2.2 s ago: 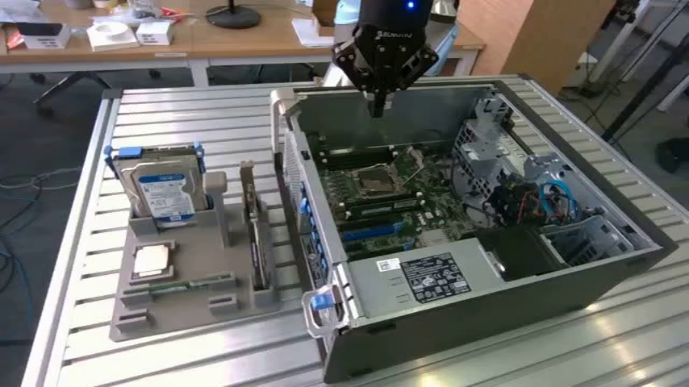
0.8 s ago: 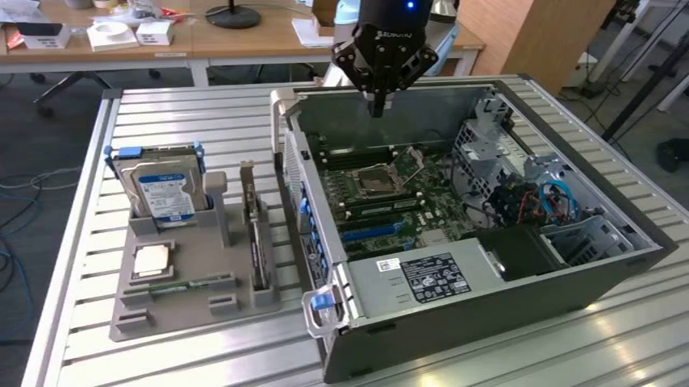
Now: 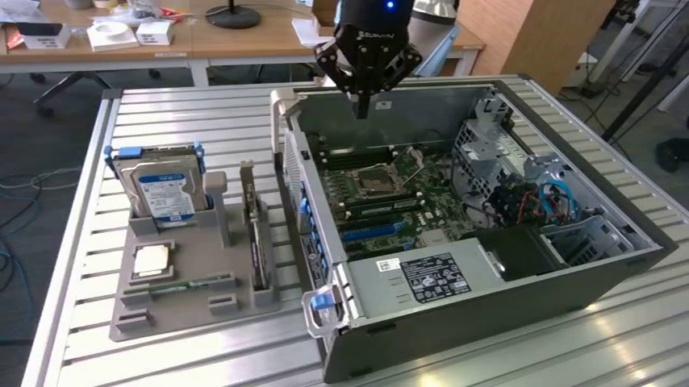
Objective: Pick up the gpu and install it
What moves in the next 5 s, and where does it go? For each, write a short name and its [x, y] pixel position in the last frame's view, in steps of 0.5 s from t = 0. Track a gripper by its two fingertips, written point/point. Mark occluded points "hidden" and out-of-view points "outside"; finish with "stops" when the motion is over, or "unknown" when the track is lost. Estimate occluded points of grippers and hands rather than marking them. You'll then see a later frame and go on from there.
gripper: [360, 115]/[360, 115] [345, 116]/[345, 116] [329, 118]/[328, 118] [311, 120]/[311, 120] [294, 122]/[294, 122] [277, 125]/[276, 125] [261, 127]/[260, 127] [251, 129]/[250, 129] [245, 130]/[244, 130] [244, 131]/[244, 131] [245, 138]/[245, 138]

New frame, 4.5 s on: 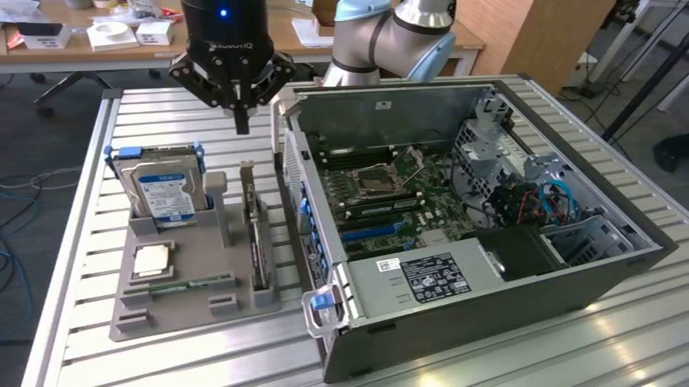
gripper: [244, 131]/[244, 131] [245, 138]/[245, 138] [246, 147]/[246, 147] [247, 156]/[247, 156] [247, 161]/[247, 161] [247, 162]/[247, 162] [247, 162]/[247, 162] [247, 162]/[247, 162] [247, 162]/[247, 162] [253, 162]/[241, 163] [259, 161]/[235, 163]

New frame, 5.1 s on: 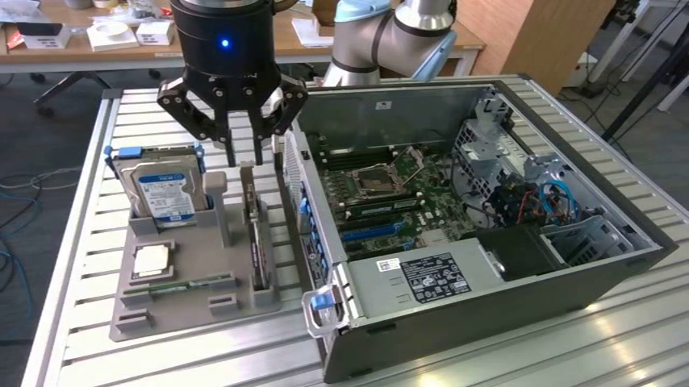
gripper: [259, 161]/[235, 163] [259, 161]/[235, 163] [262, 162]/[232, 164] [263, 168]/[233, 170] [263, 173]/[234, 175] [264, 179]/[235, 181] [264, 184]/[236, 186] [264, 189]/[237, 191] [265, 194]/[237, 196] [265, 199]/[238, 201] [265, 203]/[239, 206]

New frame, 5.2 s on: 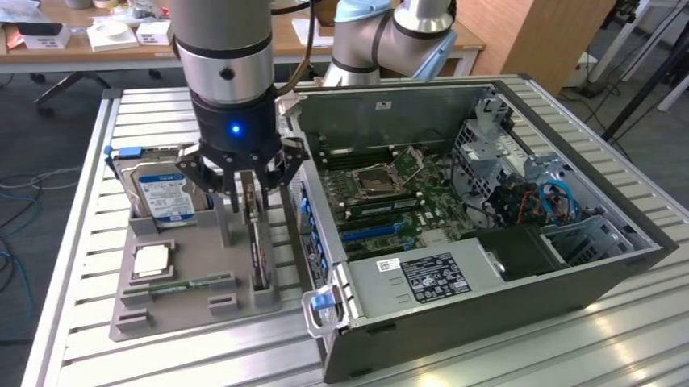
gripper: [266, 205]/[239, 208] [266, 210]/[240, 212] [266, 214]/[241, 217] [267, 218]/[241, 221] [267, 222]/[242, 225] [268, 226]/[243, 229] [268, 229]/[243, 231] [268, 229]/[243, 232] [268, 232]/[244, 235] stops

